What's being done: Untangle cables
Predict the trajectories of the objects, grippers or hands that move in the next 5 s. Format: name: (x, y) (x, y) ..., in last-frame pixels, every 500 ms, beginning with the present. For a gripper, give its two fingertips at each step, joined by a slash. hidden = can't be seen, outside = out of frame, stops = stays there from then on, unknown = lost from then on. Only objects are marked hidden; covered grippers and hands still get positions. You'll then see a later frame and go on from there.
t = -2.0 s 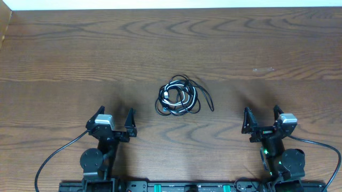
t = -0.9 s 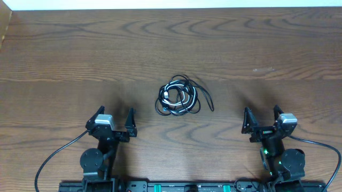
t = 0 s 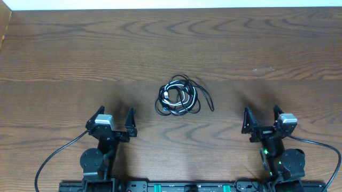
robot's left gripper: (105, 107)/(132, 109) (105, 107)/(132, 109) (105, 107)/(132, 109) (108, 109)/(134, 112) (107, 105)/(133, 106) (107, 102)/(134, 103) (108, 97)/(134, 99) (131, 90)/(155, 98) (148, 89)/(170, 98) (152, 88)/(173, 97) (153, 89)/(173, 99)

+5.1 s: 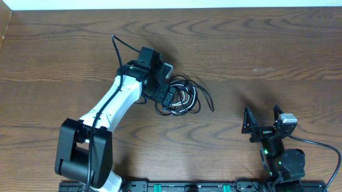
black cable: (182, 97) (182, 97) (182, 97) (182, 97) (181, 100) (181, 99) (183, 82) (187, 81) (191, 86) (192, 93) (192, 104)
white cable: (178, 97) (178, 97) (178, 97) (178, 97) (177, 98) (176, 96) (178, 76) (182, 73) (187, 76) (190, 83) (191, 92)
robot's left gripper: (153, 89)/(173, 99) (154, 87)/(174, 98) (153, 88)/(173, 98) (153, 91)/(172, 101) (162, 96)/(165, 98) (163, 89)/(164, 90) (162, 71)/(163, 72) (165, 69)/(166, 70) (171, 71)/(172, 71) (177, 74)/(178, 75) (180, 82)/(180, 84)
robot's right gripper: (247, 108)/(273, 107) (247, 108)/(273, 107) (247, 108)/(273, 107) (247, 108)/(273, 107) (247, 108)/(273, 107) (247, 108)/(273, 107) (247, 108)/(274, 107) (250, 106)/(277, 104) (241, 110)/(268, 102) (215, 99)/(232, 83) (208, 100)/(215, 82)

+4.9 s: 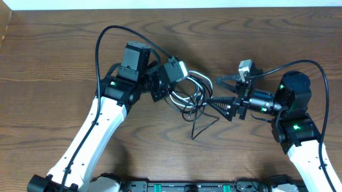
black cable: (192, 101) (192, 114) (193, 114) (194, 115) (198, 116) (202, 117) (198, 116) (196, 116) (206, 113) (215, 111) (222, 111)
white cable: (191, 89) (193, 102) (194, 103) (195, 104) (197, 106) (200, 107) (201, 103) (204, 100) (214, 100) (223, 98) (228, 99)
robot's left gripper: (179, 79)/(179, 80) (182, 89)/(182, 90) (184, 90)/(184, 91) (184, 90)/(184, 91) (193, 95)/(193, 96) (195, 96)/(195, 98) (194, 91)/(194, 101) (190, 88)/(191, 104) (186, 89)/(189, 116) (186, 90)/(189, 116) (194, 92)/(195, 119)
robot's right gripper: (207, 100)/(215, 82) (216, 91)/(225, 79) (215, 94)/(223, 82) (214, 96)/(220, 85) (210, 98)/(213, 90) (211, 94)/(211, 94) (215, 90)/(215, 90) (227, 82)/(227, 82) (242, 67)/(242, 67) (250, 56)/(250, 56) (249, 55)/(249, 55)

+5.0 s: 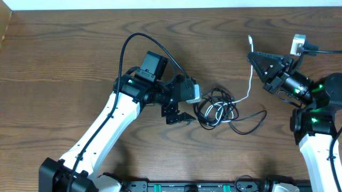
black cable: (222, 111) (222, 111) (222, 111) (223, 111) (223, 111) (224, 110) (225, 106) (227, 97) (215, 71) (214, 65) (214, 64)
white cable: (228, 99) (228, 99) (228, 99) (232, 97) (234, 96) (235, 95) (235, 92) (235, 86) (220, 69) (216, 68) (215, 71)
robot's left gripper: (194, 92)/(195, 119) (197, 95)/(203, 118) (203, 99)/(212, 122) (204, 104)/(217, 124) (212, 108)/(225, 128) (213, 112)/(222, 126) (216, 121)/(216, 122) (219, 109)/(220, 110) (206, 86)/(207, 87) (208, 82)/(209, 83) (209, 80)/(210, 81)
robot's right gripper: (249, 55)/(249, 55) (249, 54)/(249, 54) (249, 53)/(249, 53) (263, 47)/(263, 47) (268, 46)/(268, 46) (268, 46)/(268, 46) (268, 46)/(268, 46) (264, 53)/(264, 53) (254, 61)/(267, 62) (240, 69)/(246, 70) (231, 66)/(231, 78)

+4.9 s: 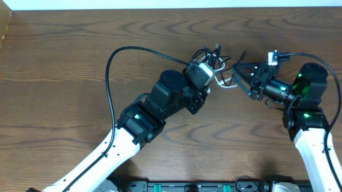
black cable: (215, 64) (213, 64) (219, 65) (223, 68) (224, 71) (226, 71) (172, 59) (182, 65) (216, 73) (218, 78) (219, 82)
white cable: (216, 71) (214, 72) (219, 74) (223, 78) (225, 79) (226, 81) (187, 60) (190, 61) (217, 69) (220, 68) (223, 69)
robot's left gripper: (209, 80)/(210, 81) (206, 81)/(207, 82) (213, 81)/(214, 82) (218, 86)/(219, 87) (227, 95)/(227, 96) (223, 91)/(223, 92) (178, 69)/(179, 70) (186, 73)/(187, 73) (210, 77)/(211, 78) (211, 79)/(212, 80) (218, 85)/(218, 86)
robot's right gripper: (233, 66)/(233, 77) (230, 68)/(229, 79) (228, 72)/(228, 76) (229, 71)/(229, 75) (230, 71)/(229, 74) (229, 72)/(229, 72) (230, 72)/(230, 72) (231, 71)/(231, 73) (231, 71)/(231, 73) stops

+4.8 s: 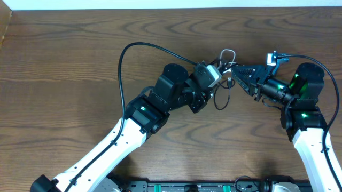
black cable: (219, 81) (220, 83) (222, 83) (220, 81) (219, 80) (219, 79) (208, 75) (203, 72) (208, 73) (212, 75) (214, 77)
white cable: (222, 68) (223, 70) (224, 71) (222, 69) (221, 67) (221, 66) (212, 63) (206, 63) (206, 64) (208, 67) (210, 68)
robot's left gripper: (216, 83)/(217, 84) (217, 88)/(218, 89) (222, 89)/(223, 90) (216, 84)/(217, 85) (217, 84)/(218, 85) (222, 88)/(223, 89) (207, 79)/(208, 80) (193, 72)/(194, 73) (198, 72)/(198, 73) (206, 78)/(207, 79) (209, 80)/(210, 81)
robot's right gripper: (232, 69)/(232, 72) (233, 68)/(233, 71) (233, 67)/(233, 71) (233, 67)/(233, 70) (226, 69)/(227, 72) (227, 70)/(227, 70) (227, 70)/(227, 70) (226, 71)/(226, 71) (228, 70)/(231, 79) (231, 66)/(233, 73) (233, 66)/(233, 70)

